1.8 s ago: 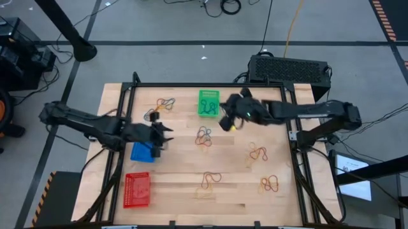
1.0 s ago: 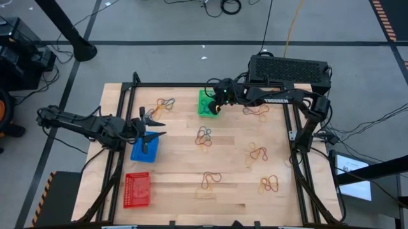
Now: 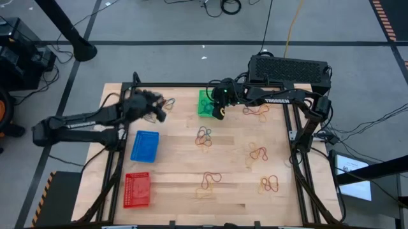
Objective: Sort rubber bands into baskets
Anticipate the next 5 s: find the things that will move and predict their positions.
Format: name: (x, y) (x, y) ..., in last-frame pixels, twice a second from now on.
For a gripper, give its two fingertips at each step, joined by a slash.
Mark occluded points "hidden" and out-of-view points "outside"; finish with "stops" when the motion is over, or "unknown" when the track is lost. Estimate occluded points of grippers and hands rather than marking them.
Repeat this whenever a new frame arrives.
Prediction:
dark green rubber band: (151, 115) (151, 115) (151, 115) (151, 115) (151, 115) (152, 114) (161, 112) (184, 109) (190, 120) (191, 122) (193, 121)
robot's left gripper: (161, 95)/(166, 99) (149, 95)/(154, 98) (147, 105)/(151, 108) (148, 107)/(152, 110) (149, 109)/(153, 111) (153, 107)/(153, 107) (161, 98)/(161, 98) (180, 105)/(180, 105) (189, 112)/(189, 112) stops
robot's right gripper: (210, 104)/(211, 99) (206, 104)/(207, 99) (207, 106)/(208, 101) (206, 109)/(207, 104) (207, 109)/(207, 103) (207, 110)/(208, 105) (206, 110)/(206, 105) (196, 110)/(196, 104) (191, 121)/(191, 116) (192, 115)/(192, 109) (191, 116)/(192, 112)

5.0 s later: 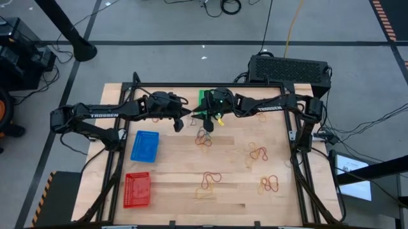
dark green rubber band: (193, 121) (198, 116) (202, 112) (206, 107) stops
robot's left gripper: (191, 112)/(191, 112) (188, 112)/(189, 114) (177, 103)/(179, 107) (188, 112)/(188, 117) (190, 124)/(189, 129) stops
robot's right gripper: (191, 116)/(192, 112) (194, 110)/(194, 110) (203, 93)/(203, 93) (205, 98)/(205, 98) (209, 102)/(210, 100) (223, 99)/(224, 96) (242, 100)/(244, 99) (243, 105)/(244, 104) (246, 106)/(248, 105) (249, 110)/(249, 110) (230, 100)/(230, 100)

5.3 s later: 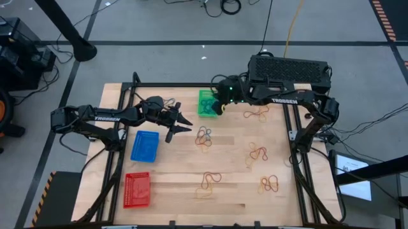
dark green rubber band: (214, 107) hidden hidden hidden hidden (208, 104) (208, 104) (208, 103) (208, 102) stops
robot's left gripper: (192, 125)/(191, 130) (192, 125)/(191, 130) (192, 125)/(191, 130) (192, 125)/(191, 130) (192, 127)/(190, 131) (183, 119)/(184, 123) (176, 106)/(178, 110) stops
robot's right gripper: (213, 96)/(213, 96) (206, 99)/(206, 99) (208, 100)/(208, 100) (207, 101)/(209, 99) (207, 97)/(209, 94) (209, 118)/(210, 114) (200, 132)/(201, 128) (204, 134)/(203, 130) (206, 131)/(206, 127) (210, 132)/(211, 130) (206, 128)/(206, 128)

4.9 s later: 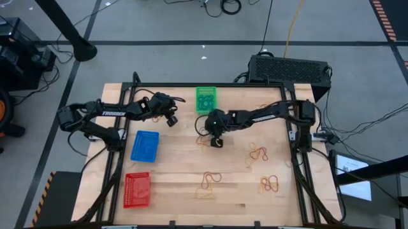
dark green rubber band: (206, 132) (204, 117) (205, 105) stops
dark green rubber band: hidden hidden hidden hidden hidden hidden (167, 104) (167, 104) hidden hidden (205, 103)
robot's left gripper: (174, 106)/(176, 109) (174, 106)/(176, 110) (174, 106)/(176, 110) (174, 106)/(176, 110) (172, 96)/(175, 100) (172, 100)/(175, 102) (171, 101)/(174, 104) (173, 105)/(173, 105) (179, 97)/(180, 97) (199, 102)/(199, 102) (207, 102)/(207, 102)
robot's right gripper: (208, 131)/(208, 131) (202, 109)/(202, 109) (203, 89)/(203, 89) (206, 90)/(206, 90) (210, 95)/(211, 94) (208, 100)/(209, 96) (210, 97)/(211, 93) (211, 99)/(212, 94) (211, 99)/(212, 95) (226, 111)/(226, 107) (230, 114)/(231, 110)

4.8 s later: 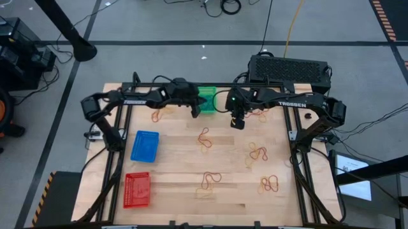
robot's left gripper: (206, 101)/(206, 101) (205, 99)/(206, 100) (197, 96)/(199, 100) (163, 103)/(166, 107) (163, 99)/(166, 103) (161, 104)/(165, 108) (159, 104)/(163, 107) (161, 106)/(165, 109) (162, 107)/(164, 109) (169, 105)/(169, 105) (164, 106)/(164, 106)
robot's right gripper: (231, 115)/(232, 111) (229, 114)/(230, 109) (228, 113)/(229, 109) (228, 113)/(229, 109) (224, 111)/(225, 107) (226, 130)/(227, 126) (221, 131)/(222, 126) stops

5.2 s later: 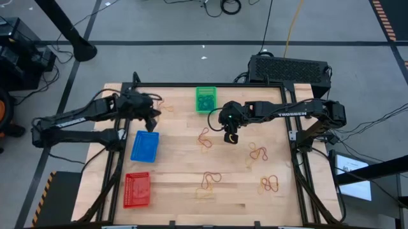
yellow rubber band: (157, 120) (154, 140) (150, 144) (144, 143) (144, 141) (146, 141) stops
yellow rubber band: (252, 150) (252, 150) (252, 150) (252, 150) (252, 150) (252, 150) (252, 150) hidden hidden hidden (242, 149)
robot's left gripper: (161, 113)/(161, 114) (156, 135)/(156, 135) (141, 134)/(141, 134) (137, 133)/(137, 133) (142, 132)/(142, 133) (145, 132)/(146, 135) (161, 121)/(162, 124) (179, 127)/(179, 130) (180, 128)/(180, 131) (180, 128)/(180, 131) (180, 124)/(180, 127)
robot's right gripper: (222, 128)/(223, 124) (222, 128)/(223, 124) (222, 128)/(223, 124) (222, 128)/(223, 124) (222, 128)/(223, 124) (222, 128)/(223, 124) (237, 132)/(238, 128) (256, 145)/(258, 141) (253, 151)/(255, 147) (255, 150)/(257, 148) (242, 145)/(242, 145)

